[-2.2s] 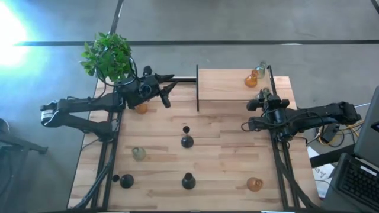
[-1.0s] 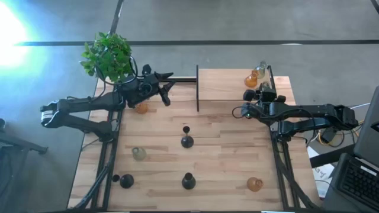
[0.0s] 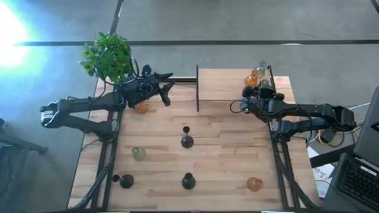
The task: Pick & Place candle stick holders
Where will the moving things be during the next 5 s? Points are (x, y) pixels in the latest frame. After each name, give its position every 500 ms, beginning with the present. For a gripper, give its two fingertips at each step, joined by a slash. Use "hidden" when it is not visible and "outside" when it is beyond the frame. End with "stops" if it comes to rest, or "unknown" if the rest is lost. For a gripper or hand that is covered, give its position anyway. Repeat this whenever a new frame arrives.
robot's left gripper: (173, 74)/(177, 79) (173, 74)/(177, 79) (173, 74)/(177, 79) (173, 74)/(177, 79) (173, 74)/(177, 79) (173, 73)/(177, 78) (173, 72)/(177, 77) (170, 70)/(174, 75) (161, 67)/(165, 73) stops
robot's right gripper: (260, 83)/(266, 84) (258, 82)/(266, 83) (260, 80)/(269, 82) (263, 78)/(273, 80) (263, 76)/(273, 77) (266, 65)/(278, 66) (255, 73)/(261, 66) (240, 108)/(240, 101) (251, 143)/(251, 140) (260, 156)/(262, 153) (264, 168)/(266, 165)

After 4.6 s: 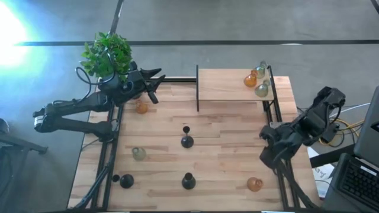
amber glass candle holder: (255, 184) (255, 184) (255, 184) (255, 184) (253, 184) (242, 176) (227, 152) (223, 132) (221, 126) (225, 126) (232, 133)
robot's right gripper: (261, 158)/(263, 155) (263, 171)/(266, 169) (262, 180)/(264, 178) (261, 182)/(263, 181) (259, 185)/(261, 184) (249, 175)/(249, 175) (234, 151)/(234, 151) (230, 133)/(230, 133) (229, 129)/(230, 129) (227, 126)/(228, 126) (237, 133)/(237, 133)

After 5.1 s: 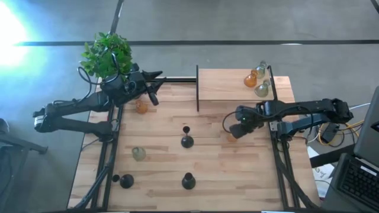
robot's right gripper: (238, 134)/(238, 134) (240, 136)/(240, 136) (238, 133)/(239, 132) (235, 129)/(238, 128) (243, 138)/(244, 136) (239, 146)/(241, 144) (236, 142)/(240, 139) (233, 140)/(239, 135) (231, 135)/(238, 131) (231, 131)/(236, 129) (230, 128)/(234, 126)

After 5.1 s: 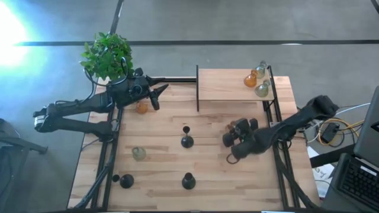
amber glass candle holder: (232, 128) hidden hidden (211, 68) (210, 68) (209, 68) stops
robot's right gripper: (229, 125)/(232, 123) (222, 92)/(226, 89) (212, 77)/(215, 74) (208, 67)/(212, 65) (207, 65)/(210, 63) (204, 65)/(208, 63) (204, 67)/(207, 64) (204, 68)/(207, 66) (203, 69)/(207, 66) (202, 70)/(208, 65) (200, 70)/(208, 63)

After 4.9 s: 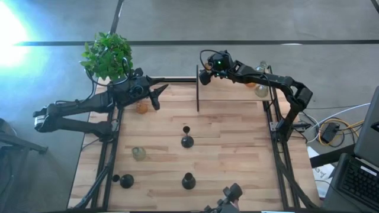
green glass candle holder: (139, 153) (139, 153) (139, 153) (139, 153) (139, 153) (139, 153) (139, 153) (139, 153) (139, 153) (140, 153) (149, 151)
robot's left gripper: (165, 78)/(168, 84) (165, 78)/(168, 84) (165, 78)/(168, 84) (162, 81)/(165, 87) (157, 97)/(158, 102) (150, 107)/(152, 113) (143, 131)/(143, 135) (121, 144)/(120, 148) (123, 155)/(122, 159) (131, 155)/(131, 159) (147, 151)/(146, 155)
robot's right gripper: (201, 70)/(209, 64) (199, 62)/(208, 55) (208, 53)/(216, 42) (223, 95)/(224, 87) (230, 119)/(230, 119) (227, 124)/(227, 124) (226, 126)/(226, 126) stops

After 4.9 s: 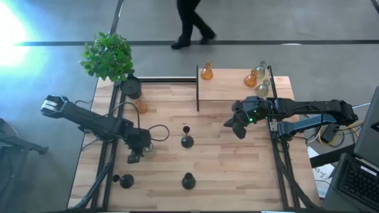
green glass candle holder: (147, 152) (158, 149) (162, 149) (162, 149) (162, 149) (163, 147) (166, 135) (183, 105) (189, 98) (192, 95) (196, 93)
robot's left gripper: (144, 152)/(144, 156) (154, 144)/(154, 148) (157, 136)/(157, 140) (158, 140)/(159, 144) (160, 141)/(160, 145) (161, 143)/(161, 143) (162, 129)/(163, 129) (178, 97)/(179, 98) (188, 89)/(188, 90) stops
robot's right gripper: (224, 125)/(224, 125) (224, 125)/(224, 125) (224, 125)/(224, 125) (224, 125)/(224, 125) (224, 125)/(224, 125) (224, 125)/(224, 125) (221, 123)/(221, 123) (213, 107)/(213, 107) (199, 98)/(199, 96) (192, 99)/(194, 90) (192, 96)/(196, 87)

